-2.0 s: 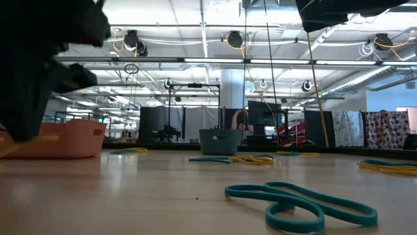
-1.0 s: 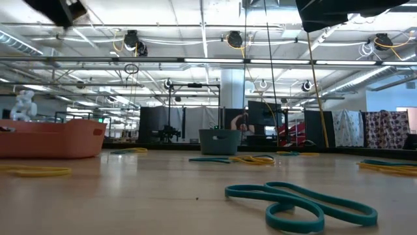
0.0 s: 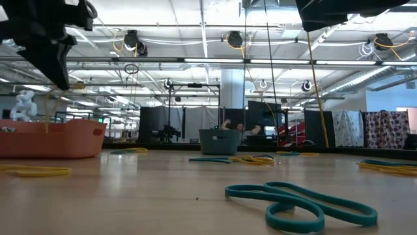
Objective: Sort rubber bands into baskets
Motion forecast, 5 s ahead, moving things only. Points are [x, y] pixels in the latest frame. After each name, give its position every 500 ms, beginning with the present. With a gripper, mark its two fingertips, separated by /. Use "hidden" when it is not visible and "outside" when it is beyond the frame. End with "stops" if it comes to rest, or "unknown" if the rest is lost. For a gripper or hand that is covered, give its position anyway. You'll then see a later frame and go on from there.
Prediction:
yellow rubber band: [136, 150] [136, 150] [136, 150] [136, 150] [136, 150] [136, 150] [136, 150] [137, 149] [141, 132] [131, 86] [81, 74]
robot's left gripper: [66, 89]/[66, 89] [65, 96]/[62, 97] [96, 97]/[95, 98] [128, 127]/[130, 127] [131, 147]/[132, 148] [130, 149]/[131, 150] [126, 151]/[128, 151] [127, 150]/[127, 150] [141, 111]/[141, 111] [135, 56]/[135, 56] [81, 43]/[81, 43]
robot's right gripper: [318, 12]/[303, 18] [318, 12]/[303, 18] outside/[298, 5] [315, 9]/[300, 13] [317, 13]/[302, 18] stops

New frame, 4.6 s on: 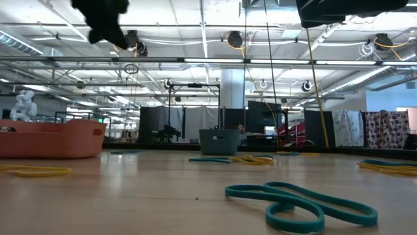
yellow rubber band: [128, 76] [69, 73] [58, 106] hidden hidden hidden hidden hidden hidden hidden hidden
yellow rubber band: [389, 168] [389, 168] [389, 168] [389, 168] [389, 168] [389, 168] [389, 168] [388, 168] [360, 157] [300, 115] [266, 73]
green rubber band: [393, 164] [393, 164] [393, 164] [393, 164] [393, 164] [393, 164] [393, 164] [392, 164] [388, 165] [382, 166] [382, 166]
robot's left gripper: [127, 49]/[127, 49] [75, 50]/[75, 50] [50, 97]/[50, 97] [52, 108]/[52, 106] [103, 93]/[103, 87] [162, 31]/[158, 22] [173, 56]/[169, 51] [186, 65]/[184, 63] [185, 70]/[182, 67] [202, 67]/[198, 65] [233, 42]/[227, 39]
robot's right gripper: [317, 14]/[302, 18] [317, 12]/[302, 17] [317, 12]/[302, 17] [317, 12]/[302, 17] [303, 22]/[292, 25] [337, 89]/[334, 94] [355, 138]/[359, 141] [368, 174]/[373, 175] [361, 173]/[361, 173] [281, 90]/[281, 90] [260, 45]/[260, 45]

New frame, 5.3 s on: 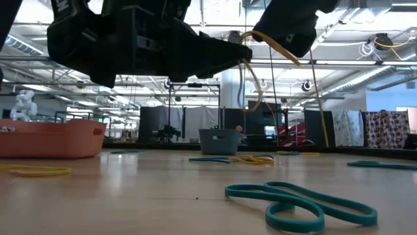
yellow rubber band: [262, 68] [257, 71] [222, 80] [141, 90] [86, 103] [69, 111] [58, 117] hidden hidden hidden hidden
robot's left gripper: [250, 50]/[245, 47] [248, 58]/[247, 58] [231, 69]/[231, 69] [128, 66]/[128, 66] [76, 98]/[76, 98] [69, 105]/[69, 105] [65, 113]/[65, 113] [61, 114]/[56, 116] [66, 101]/[61, 102] [136, 63]/[132, 60] [227, 88]/[225, 87]
robot's right gripper: [255, 39]/[255, 39] [255, 41]/[255, 41] [272, 62]/[269, 70] [284, 81]/[279, 90] [279, 91]/[275, 97] [279, 92]/[274, 97] [278, 90]/[273, 96] [278, 90]/[273, 96] [278, 91]/[273, 95] [282, 93]/[279, 90] [290, 97]/[286, 95]

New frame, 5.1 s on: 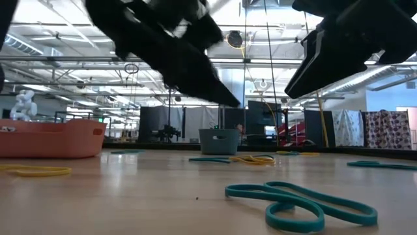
yellow rubber band: [251, 160] [250, 160] [250, 158] [249, 157] [228, 112] [153, 75] [97, 89] [62, 109] [57, 115] [55, 116] [48, 110]
robot's left gripper: [240, 106]/[239, 106] [258, 157]/[257, 162] [257, 159]/[255, 164] [254, 162]/[254, 163] [233, 92]/[233, 92] [155, 41]/[155, 41] [82, 74]/[82, 74] [55, 95]/[54, 95] [62, 101]/[62, 101] [59, 101]/[52, 103] [54, 95]/[46, 94]
robot's right gripper: [290, 97]/[286, 95] [299, 102]/[293, 100] [298, 101]/[293, 99] [298, 101]/[293, 99] [298, 101]/[292, 99] [297, 100]/[292, 98] [296, 99]/[290, 97] stops

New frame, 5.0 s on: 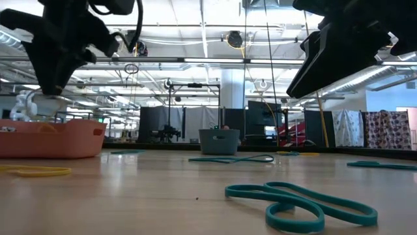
yellow rubber band: [34, 171] [34, 171] [34, 171] [34, 171] [34, 171] [34, 171] [71, 89] [66, 80] [47, 101] [44, 112] hidden
robot's left gripper: [54, 95]/[46, 94] [67, 95]/[60, 95] [73, 67]/[54, 54] [20, 156]/outside [36, 162]/[3, 166] [10, 187]/outside [75, 81]/[75, 81] [78, 46]/[78, 46] [55, 86]/[55, 86] [47, 101]/[46, 101] [54, 100]/[46, 103]

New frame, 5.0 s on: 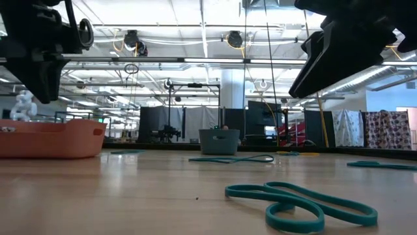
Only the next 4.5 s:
yellow rubber band: [298, 153] [298, 153] [298, 153] [298, 153] [298, 153] [297, 153] [291, 133] [268, 95] [240, 98] [231, 111]
robot's left gripper: [54, 100]/[46, 103] [113, 88]/[107, 88] [150, 34]/[141, 27] [146, 40]/[137, 33] [145, 64]/[135, 59] [144, 75]/[134, 71] [146, 72]/[136, 68] [174, 32]/[166, 25] [214, 40]/[211, 36] [225, 58]/[219, 53]
robot's right gripper: [297, 97]/[291, 96] [298, 74]/[299, 73] [299, 117]/[304, 117] [296, 144]/[305, 145] [295, 156]/[304, 156] [300, 156]/[301, 156] [288, 111]/[288, 111] [280, 64]/[280, 64] [268, 55]/[268, 55] [250, 58]/[250, 58]

